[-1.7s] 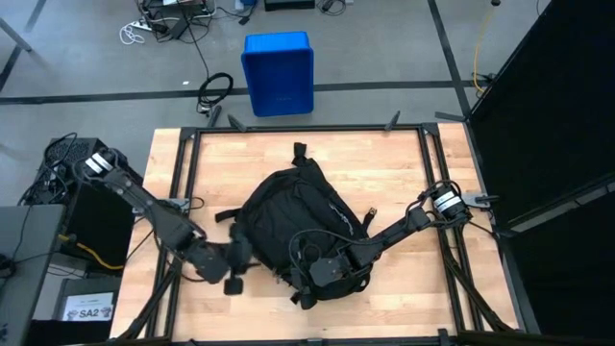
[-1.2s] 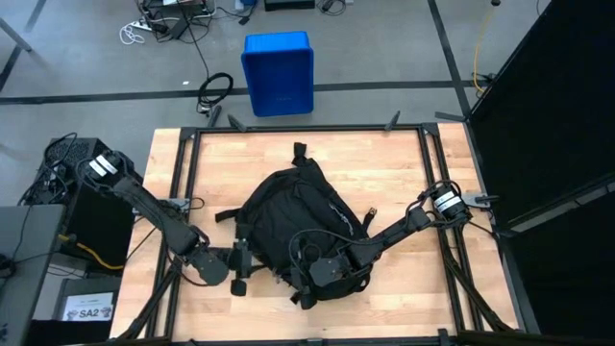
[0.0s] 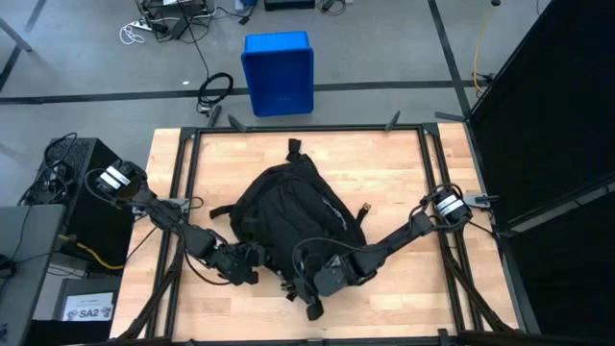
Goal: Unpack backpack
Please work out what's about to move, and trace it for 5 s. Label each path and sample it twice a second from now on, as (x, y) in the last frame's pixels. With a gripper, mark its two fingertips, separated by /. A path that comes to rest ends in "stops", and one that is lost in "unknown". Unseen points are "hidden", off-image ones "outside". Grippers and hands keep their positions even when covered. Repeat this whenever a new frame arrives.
black backpack: (297, 221) (293, 216) (290, 211) (294, 208) (295, 206) (292, 205) (284, 204) (270, 205) (263, 208) stops
left gripper: (272, 259)/(270, 253) (269, 252)/(266, 247) (268, 244)/(265, 240) (275, 231)/(272, 228) (277, 227)/(273, 225) (276, 226)/(272, 223) (269, 229)/(265, 225) (257, 233)/(249, 228) (256, 244)/(243, 234) (276, 262)/(262, 244) (307, 255)/(297, 237)
right gripper: (283, 272)/(287, 267) (286, 270)/(291, 266) (291, 267)/(296, 263) (306, 261)/(311, 259) (314, 254)/(319, 252) (307, 245)/(312, 243) (310, 241)/(316, 238) (322, 239)/(328, 234) (328, 238)/(335, 233) (324, 241)/(331, 235) (321, 242)/(328, 236)

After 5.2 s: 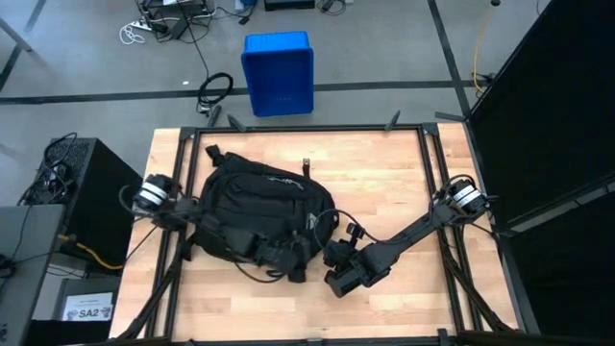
black backpack: (263, 210) (263, 210) (263, 221) (269, 227) (271, 232) (270, 225) (269, 221) (267, 214) (266, 210) stops
left gripper: (320, 246)/(313, 230) (317, 238)/(315, 234) (308, 264)/(306, 260) (297, 278)/(294, 274) (291, 283)/(286, 279) (293, 269)/(287, 264) (279, 252)/(275, 249) (248, 229)/(245, 225) (215, 200)/(213, 195) (206, 192)/(204, 187) (213, 191)/(211, 186)
right gripper: (321, 242)/(328, 236) (320, 241)/(327, 235) (324, 226)/(330, 220) (317, 209)/(320, 202) (332, 213)/(337, 203) (321, 247)/(329, 237) (315, 248)/(322, 242) (321, 241)/(326, 238) stops

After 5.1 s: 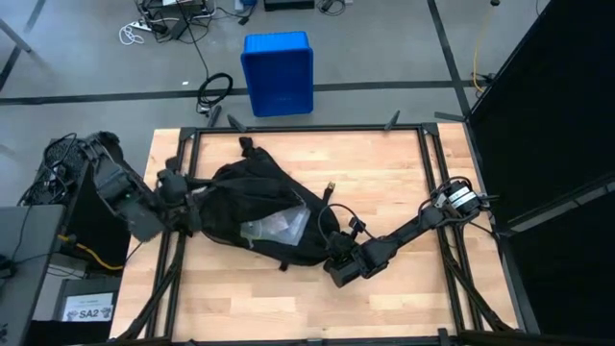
left gripper: (213, 189)/(211, 185) (250, 224)/(248, 212) (294, 246)/(292, 229) (318, 252)/(311, 237) (316, 252)/(310, 244) (313, 253)/(308, 250) (308, 219)/(303, 217) (296, 194)/(291, 192) (285, 187)/(280, 185) (292, 190)/(287, 187) (300, 198)/(296, 195)

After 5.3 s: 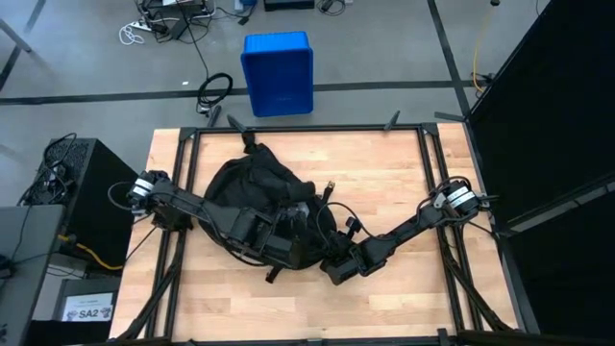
black backpack: (265, 210) (264, 209) (263, 209) (258, 207) stops
clear plastic pouch with green strip: hidden hidden (274, 225) (269, 222) (263, 228) (261, 226) (266, 225) (270, 224) stops
left gripper: (306, 202)/(301, 199) (291, 193)/(286, 190) (277, 185)/(272, 182) (246, 165)/(242, 161) (215, 174)/(211, 170) (199, 176)/(195, 172) (211, 178)/(208, 174) (223, 180)/(220, 176) (225, 180)/(222, 176) (225, 180)/(222, 176) (218, 177)/(216, 173)
right gripper: (323, 238)/(327, 235) (323, 238)/(327, 235) (323, 238)/(327, 235) (322, 239)/(326, 235) (321, 240)/(325, 236) (325, 251)/(332, 243) (309, 222)/(313, 212) (293, 193)/(295, 182) (292, 191)/(294, 183) (294, 185)/(295, 181) (300, 194)/(301, 189)

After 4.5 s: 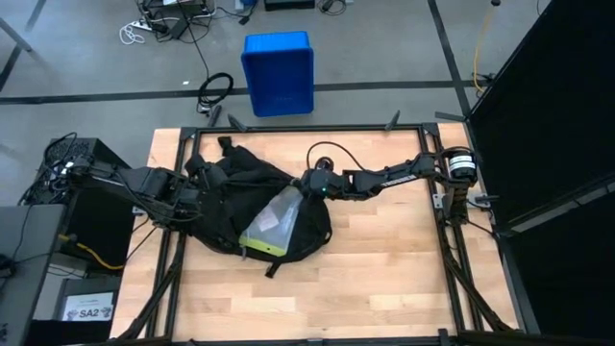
left gripper: (225, 180)/(222, 176) (218, 177)/(216, 173) (210, 172)/(207, 168) (224, 178)/(221, 174) (236, 184)/(234, 180) (237, 184)/(234, 180) (242, 183)/(239, 179) (245, 179)/(242, 175) (250, 179)/(247, 175) (258, 181)/(255, 177) (259, 181)/(257, 177)
right gripper: (294, 185)/(295, 181) (300, 194)/(301, 189) (303, 197)/(303, 192) (300, 197)/(301, 192) (295, 208)/(296, 198) (294, 208)/(297, 186) (278, 243)/(280, 223) (287, 235)/(290, 217) (287, 233)/(290, 217) (281, 223)/(284, 210) (272, 227)/(276, 211)

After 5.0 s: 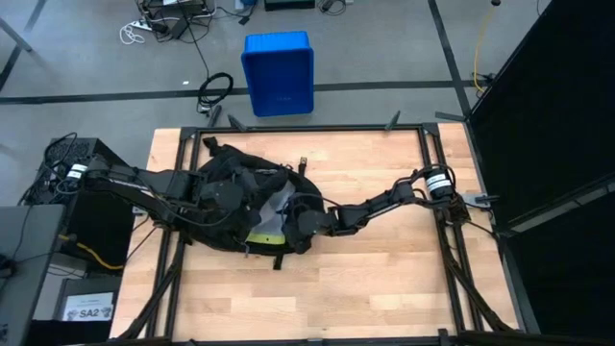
black backpack: (256, 202) (256, 202) (257, 204) (259, 207) (262, 209) (262, 210) (258, 207) (255, 205) (254, 203) (256, 206) (261, 215)
clear plastic pouch with green strip: (272, 214) (271, 212) (274, 213) (276, 219) (278, 227) (278, 230) (274, 226) (270, 222) (268, 217) (269, 220) (273, 231)
right gripper: (272, 227)/(276, 211) (272, 221)/(276, 214) (277, 225)/(279, 215) (282, 231)/(284, 220) (288, 238)/(290, 225) (287, 240)/(290, 226) (278, 234)/(282, 220) (269, 228)/(273, 214) (264, 222)/(270, 209) (265, 227)/(271, 215) (271, 235)/(285, 224)

